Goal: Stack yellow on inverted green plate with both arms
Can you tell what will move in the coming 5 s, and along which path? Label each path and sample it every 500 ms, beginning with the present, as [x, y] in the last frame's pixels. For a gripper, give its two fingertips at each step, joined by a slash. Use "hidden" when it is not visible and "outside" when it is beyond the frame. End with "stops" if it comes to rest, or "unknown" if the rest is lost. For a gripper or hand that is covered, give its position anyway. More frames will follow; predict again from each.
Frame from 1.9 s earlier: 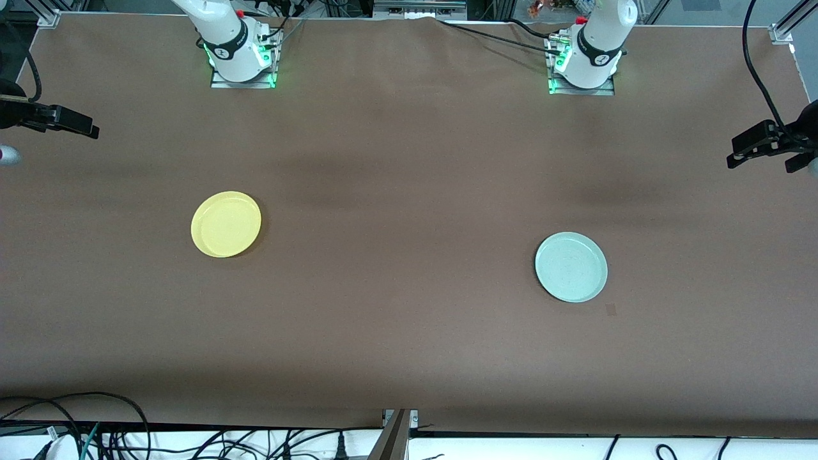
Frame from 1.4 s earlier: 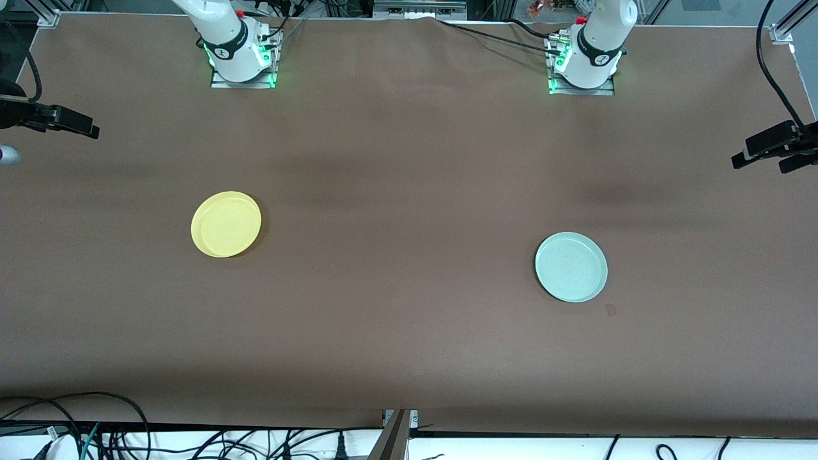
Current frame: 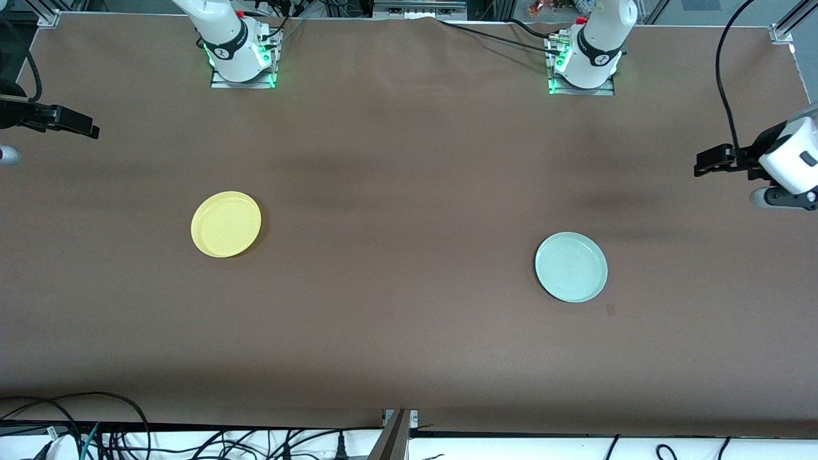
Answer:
pale green plate: [571, 267] [571, 267] [571, 267] [571, 267] [571, 267] [572, 267] [573, 267] [569, 269] [535, 260] [490, 239] [442, 207]
robot's left gripper: [698, 171]/[748, 174] [661, 189]/[705, 189] [626, 212]/[664, 212] [597, 245]/[629, 245] [588, 259]/[619, 258] [595, 264]/[609, 263] [603, 268]/[606, 268] [606, 272]/[608, 272] [577, 278]/[578, 278] [515, 231]/[517, 232] [464, 190]/[465, 190]

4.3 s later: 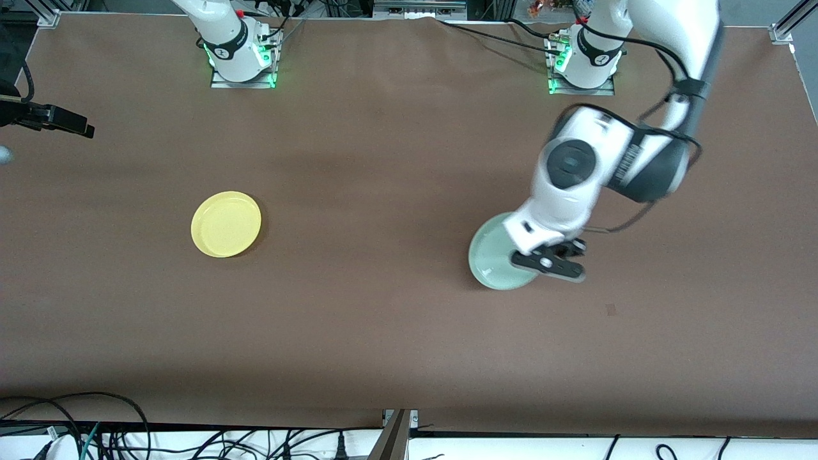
pale green plate: [507, 250] [459, 218] [425, 199] [407, 214] [381, 227] [383, 230] [392, 229] [390, 220] [385, 212] [375, 204] [363, 196]
robot's left gripper: [541, 253]/[543, 253] [478, 199]/[480, 199] [443, 181]/[444, 181] [425, 197]/[426, 196] [389, 216]/[390, 216] [392, 223]/[393, 222] [399, 212]/[400, 211] [395, 201]/[395, 200] [386, 199]/[393, 188] [366, 186]/[383, 173] [350, 185]/[372, 179]

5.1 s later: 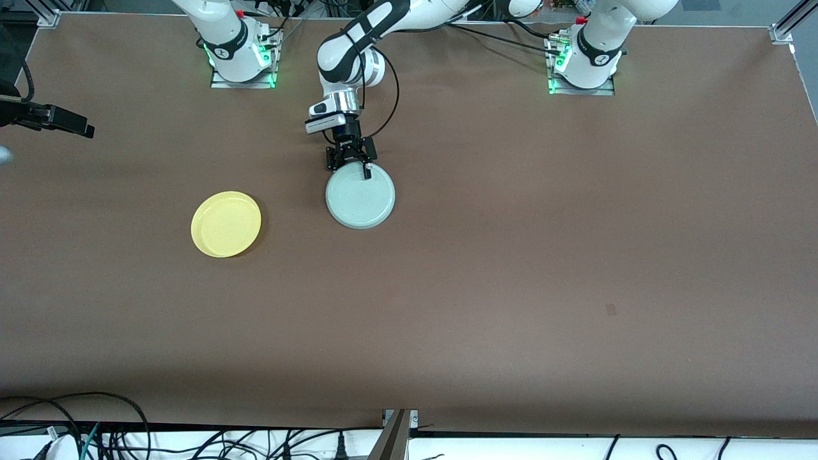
pale green plate: [360, 194] [352, 192] [356, 231] [358, 252] [358, 251] [376, 277] [381, 273] [378, 252] [385, 232] [400, 234] [404, 237]
robot's left gripper: [344, 184]/[369, 180] [333, 182]/[361, 181] [331, 206]/[360, 209] [345, 242]/[375, 249] [337, 223]/[363, 233] [376, 263]/[396, 276] [371, 260]/[389, 276] [375, 236]/[390, 253] [393, 208]/[402, 222] [428, 215]/[432, 230] [458, 220]/[459, 235]

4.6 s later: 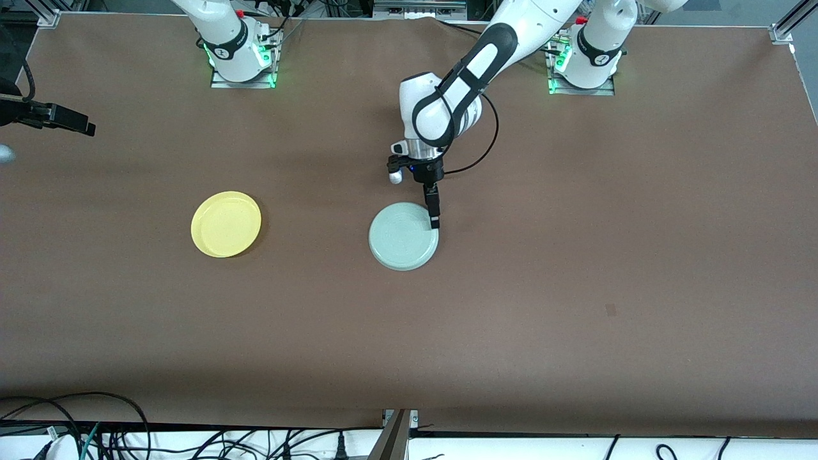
yellow plate: [226, 224] [226, 224] [226, 224] [226, 224] [226, 224] [226, 224] [226, 224] [226, 224] [226, 224] [227, 233] [285, 242]
robot's left gripper: [434, 213]/[437, 228] [472, 230]/[475, 247] [500, 264]/[515, 282] [555, 284]/[590, 303] [622, 252]/[672, 272] [664, 214]/[722, 227] [698, 183]/[753, 191] [700, 151]/[753, 158] [707, 155]/[760, 158] [718, 160]/[773, 163] [718, 173]/[773, 176]
robot's right gripper: [45, 124]/[92, 131] [45, 124]/[92, 131] [46, 124]/[93, 131] [46, 124]/[93, 131] [46, 124]/[93, 131] [77, 176]/[120, 181] [139, 225]/[173, 227] [173, 219]/[201, 220] [191, 222]/[198, 222] [194, 229]/[194, 229] [241, 244]/[242, 244]

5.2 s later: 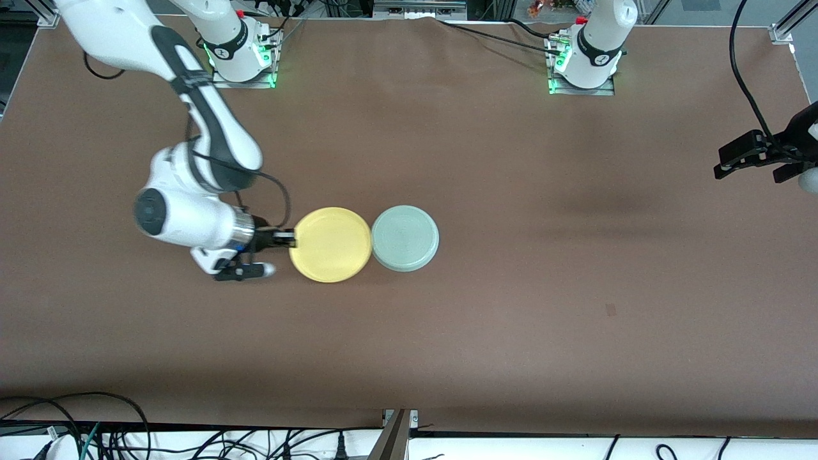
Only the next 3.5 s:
yellow plate: [331, 244] [398, 245] [408, 247] stops
robot's right gripper: [290, 244]/[291, 244] [369, 245]/[370, 245] [373, 243]/[374, 243] [371, 240]/[374, 240] [342, 240]/[368, 240] [251, 235]/[290, 237] [141, 204]/[184, 203] [84, 151]/[131, 153]

